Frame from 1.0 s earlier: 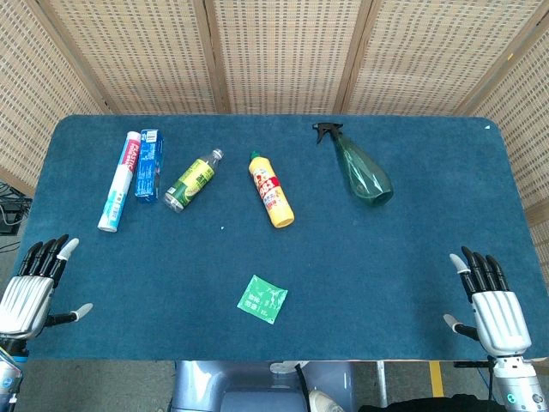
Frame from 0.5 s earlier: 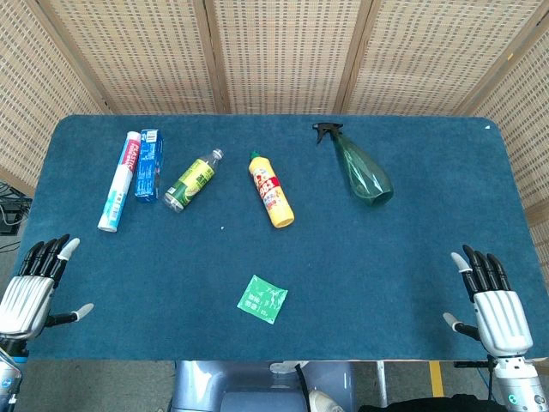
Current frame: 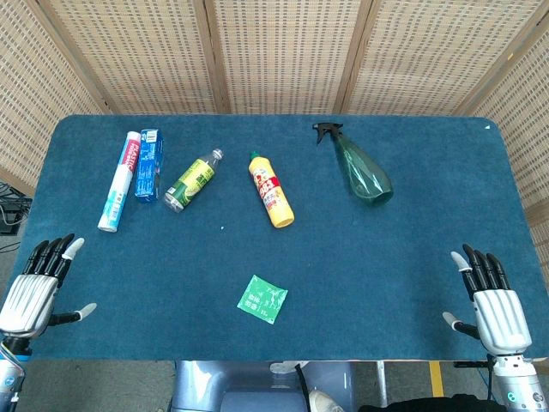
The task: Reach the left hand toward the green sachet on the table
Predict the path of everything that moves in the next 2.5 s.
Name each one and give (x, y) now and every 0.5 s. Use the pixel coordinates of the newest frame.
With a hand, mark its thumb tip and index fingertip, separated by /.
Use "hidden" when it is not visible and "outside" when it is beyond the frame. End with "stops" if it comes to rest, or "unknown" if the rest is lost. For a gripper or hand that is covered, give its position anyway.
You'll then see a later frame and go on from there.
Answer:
left robot hand: (95, 305)/(83, 239) (103, 283)/(106, 233) (158, 290)/(190, 256) (195, 299)/(231, 279) (210, 310)/(241, 294) (218, 314)/(242, 301)
right robot hand: (443, 313)/(452, 252) (442, 312)/(450, 251) (447, 308)/(461, 247) (453, 304)/(472, 243) (455, 301)/(476, 240) (455, 300)/(478, 239)

